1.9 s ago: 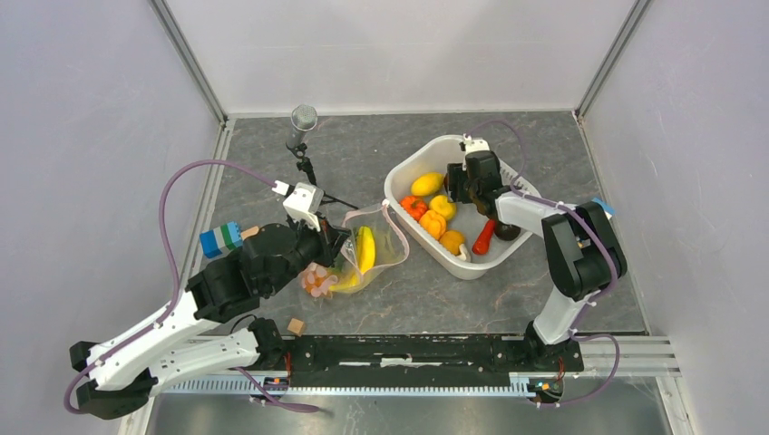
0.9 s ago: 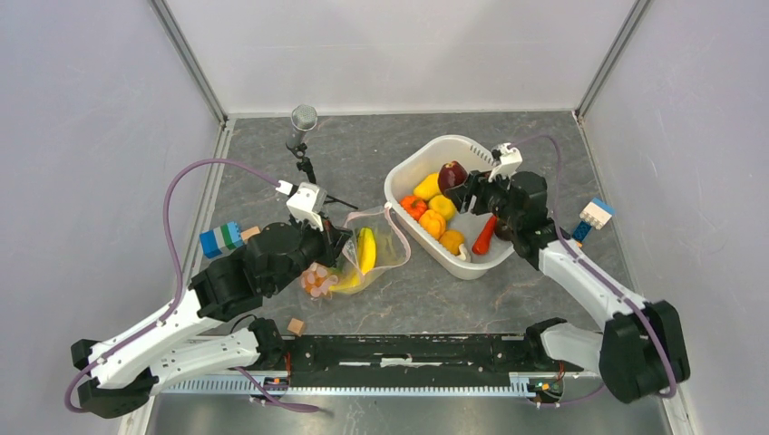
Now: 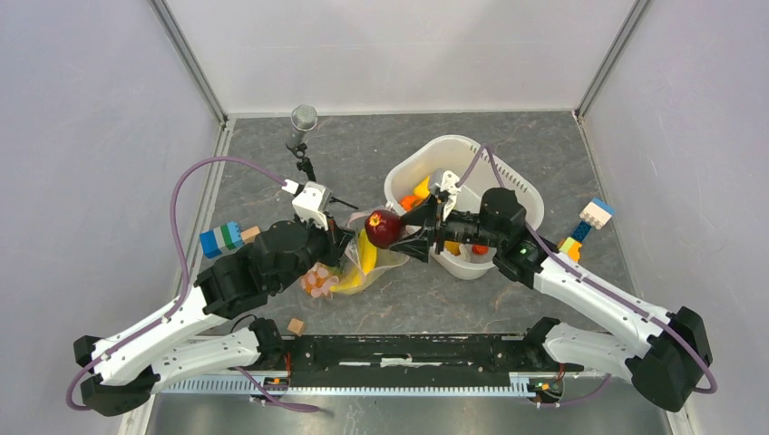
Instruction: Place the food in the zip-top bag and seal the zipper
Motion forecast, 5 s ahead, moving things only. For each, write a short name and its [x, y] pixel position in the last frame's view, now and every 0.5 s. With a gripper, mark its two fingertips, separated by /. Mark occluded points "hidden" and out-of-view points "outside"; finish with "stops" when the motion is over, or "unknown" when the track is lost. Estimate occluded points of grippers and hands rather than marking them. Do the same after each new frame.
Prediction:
dark red apple: [383, 228] [352, 263] [344, 268] stops
round yellow-green fruit: hidden [442, 207] [442, 207] [442, 206] [442, 206] [443, 203] [457, 196] [458, 193] [423, 208] [387, 227] [380, 243]
robot's right gripper: [390, 243]/[396, 221] [382, 255]/[389, 222] [404, 216]/[429, 191] [442, 193]/[473, 192] [425, 205]/[452, 200] [435, 206]/[457, 201] [451, 204]/[468, 201] [456, 195]/[475, 193] [431, 199]/[442, 186] [388, 234]/[394, 213] [374, 234]/[387, 208]

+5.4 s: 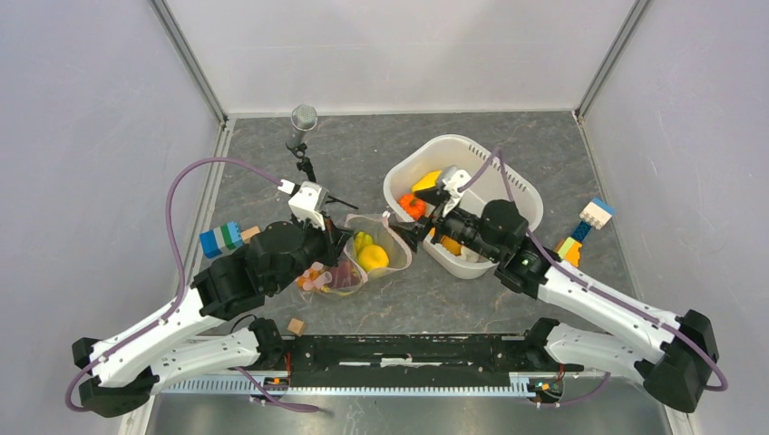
yellow mango: [430, 184] [430, 184] [429, 186] [429, 185] [429, 183] [437, 183] [437, 183] [433, 184] [445, 162] [422, 188] [381, 229]
robot's right gripper: [391, 220]/[414, 192] [442, 184]/[475, 180] [430, 176]/[454, 189] [430, 177]/[445, 188] [432, 175]/[445, 184] [450, 161]/[455, 163] [431, 166]/[457, 172] [428, 180]/[451, 184] [438, 171]/[458, 172] [415, 203]/[429, 194] [378, 252]/[384, 230]

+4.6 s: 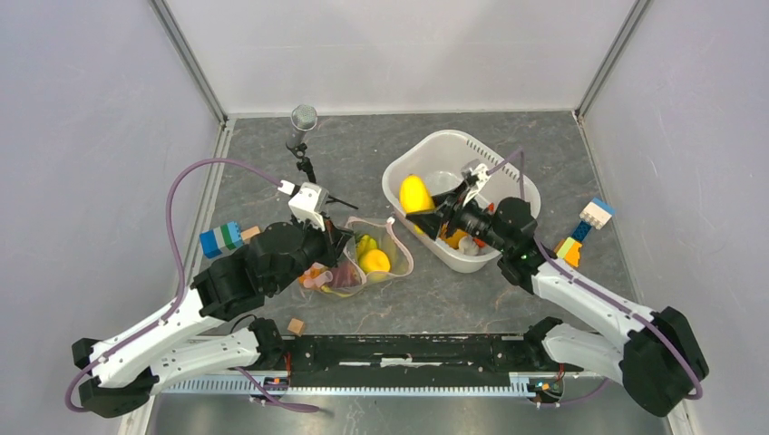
yellow mango: [416, 196] [375, 234] [373, 237] [365, 236] [351, 236] [350, 247] [341, 246] stops
yellow-orange bell pepper: [434, 220] [434, 220] [434, 220] [434, 220] hidden hidden [434, 220] [433, 220] [435, 218] [442, 216] [456, 203]
robot's left gripper: [351, 231]/[351, 231] [352, 231]/[352, 231] [347, 230]/[347, 230] [353, 232]/[353, 232] [352, 232]/[352, 232] [347, 230]/[347, 230] [328, 223]/[328, 223] [333, 224]/[333, 224] stops
robot's right gripper: [408, 213]/[420, 201] [373, 253]/[379, 231] [374, 256]/[381, 233] [362, 251]/[369, 229] [352, 256]/[359, 234] [346, 268]/[351, 234] [387, 221]/[403, 197] [429, 215]/[455, 204] [418, 229]/[435, 220] [428, 224]/[446, 215] [442, 203]/[463, 196]

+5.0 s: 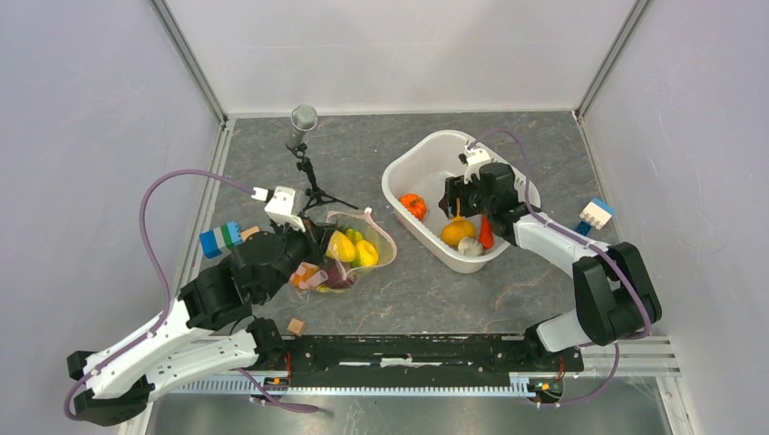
dark red apple: [338, 275] [335, 275] [335, 275] [335, 275] [337, 276] [342, 278] [356, 285] [353, 285] [350, 278] [350, 283] [344, 282]
yellow mango: [341, 246] [339, 247] [339, 248] [339, 248] [342, 249] [345, 253] [347, 262] [341, 266] [334, 257] [337, 265] [339, 264]
yellow-orange bell pepper: [457, 203] [454, 210] [453, 210] [454, 187] [414, 211] [378, 232] [365, 233] [358, 240] [352, 243] [352, 234] [348, 224]
yellow banana: [353, 256] [352, 256] [352, 256] [352, 256] [353, 258] [355, 263] [358, 273] [355, 273] [358, 262] [354, 269] [351, 268]
pinkish-orange food piece: [306, 276] [305, 275] [305, 275] [305, 275] [307, 276] [311, 279] [318, 286] [318, 282] [319, 272] [313, 280] [310, 280]
robot's left gripper: [335, 224]/[335, 224] [333, 224]/[333, 224] [333, 224]/[333, 224] [332, 225]/[332, 225] [337, 226]/[337, 226] [342, 229]/[342, 229] [353, 230]/[353, 230] [347, 229]/[347, 229] [332, 226]/[332, 226] [342, 231]/[342, 231] [341, 230]/[341, 230]
robot's right gripper: [442, 203]/[463, 196] [441, 211]/[462, 205] [441, 212]/[462, 205] [447, 191]/[467, 183] [407, 215]/[419, 196] [360, 252]/[368, 226] [360, 237]/[373, 213] [347, 264]/[355, 226] [359, 246]/[360, 245] [354, 252]/[354, 252] [357, 237]/[358, 235]

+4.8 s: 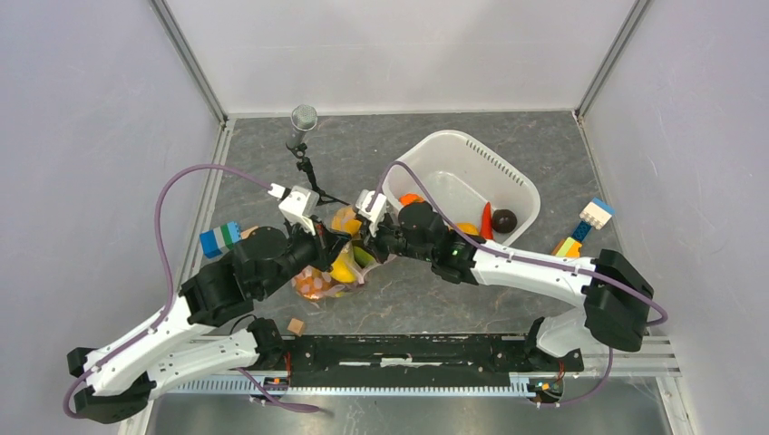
yellow-orange bell pepper: [346, 222] [351, 227] [354, 230] stops
small orange pumpkin: [412, 205] [412, 205] [412, 205] [411, 205] [407, 208] [418, 201] [403, 217] [388, 234] [375, 247] [370, 251] [364, 256]
robot's left gripper: [349, 234]/[349, 234] [332, 225]/[332, 225] [335, 225]/[335, 225] [337, 226]/[337, 226] [338, 226]/[338, 226] [338, 226]/[338, 226] [337, 226]/[337, 226] [339, 227]/[339, 227] [344, 228]/[344, 228] [351, 234]/[351, 234] [336, 227]/[336, 227]
robot's right gripper: [351, 238]/[351, 238] [382, 230]/[387, 220] [438, 206]/[469, 193] [405, 212]/[425, 193] [399, 222]/[415, 206] [413, 210]/[432, 197] [427, 189]/[449, 176] [401, 221]/[414, 195] [362, 264]/[369, 232] [350, 270]/[358, 238] [363, 267]/[372, 232]

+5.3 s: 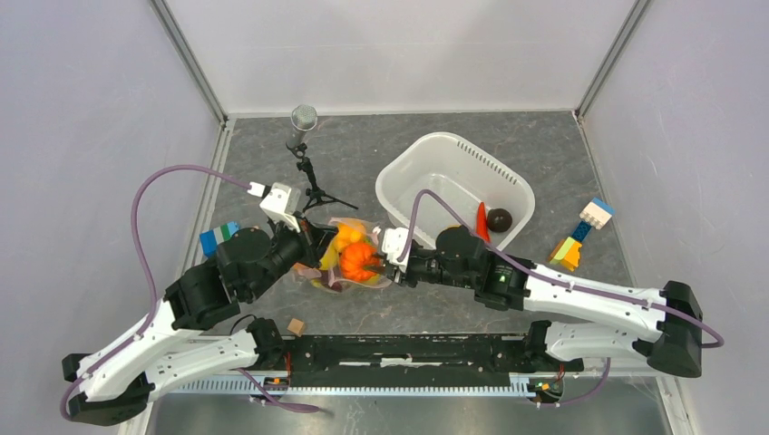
dark red apple: [332, 278] hidden hidden [352, 286] [349, 281] [349, 282] [378, 275] [389, 270] [393, 264] stops
round yellow-green fruit: [369, 275] hidden [384, 282] hidden hidden hidden [400, 257] [407, 247] [408, 239] [407, 234] [406, 230]
yellow mango: [329, 254] hidden [342, 252] [338, 258] [340, 253] [344, 258] [380, 250] [367, 245] stops
yellow-orange bell pepper: [350, 238] [332, 224] [354, 243] [365, 245] [366, 244] [361, 240] [379, 225] [380, 222] [379, 219] stops
small orange pumpkin: [358, 261] [340, 256] [368, 275] [378, 268] [373, 270] [373, 263] [371, 254] [382, 247] [387, 242] [386, 237] [385, 234]
clear zip-top bag: [344, 256] [315, 244] [359, 261] [355, 260] [356, 257] [355, 256] [377, 245] [386, 238] [388, 233] stops
yellow banana: [341, 269] hidden hidden [354, 281] hidden [357, 276] [398, 269] [406, 263] [407, 259] stops
pinkish-orange food piece: [308, 269] [268, 217] hidden [323, 275] [324, 269] [312, 274] hidden hidden [379, 276] stops
robot's left gripper: [337, 227]/[337, 227] [345, 230]/[345, 230] [347, 229]/[347, 229] [346, 224]/[346, 224] [346, 224]/[346, 224] [344, 225]/[345, 225] [332, 220]/[365, 233] [339, 239]/[366, 262] [354, 242]/[379, 265] [359, 239]/[385, 264] [359, 234]/[387, 258]
robot's right gripper: [368, 268]/[370, 257] [348, 267]/[351, 258] [346, 254]/[350, 242] [376, 244]/[385, 223] [387, 259]/[398, 245] [390, 243]/[390, 243] [394, 212]/[394, 212] [402, 196]/[402, 196] [402, 188]/[402, 188] [399, 180]/[399, 180] [396, 179]/[396, 179]

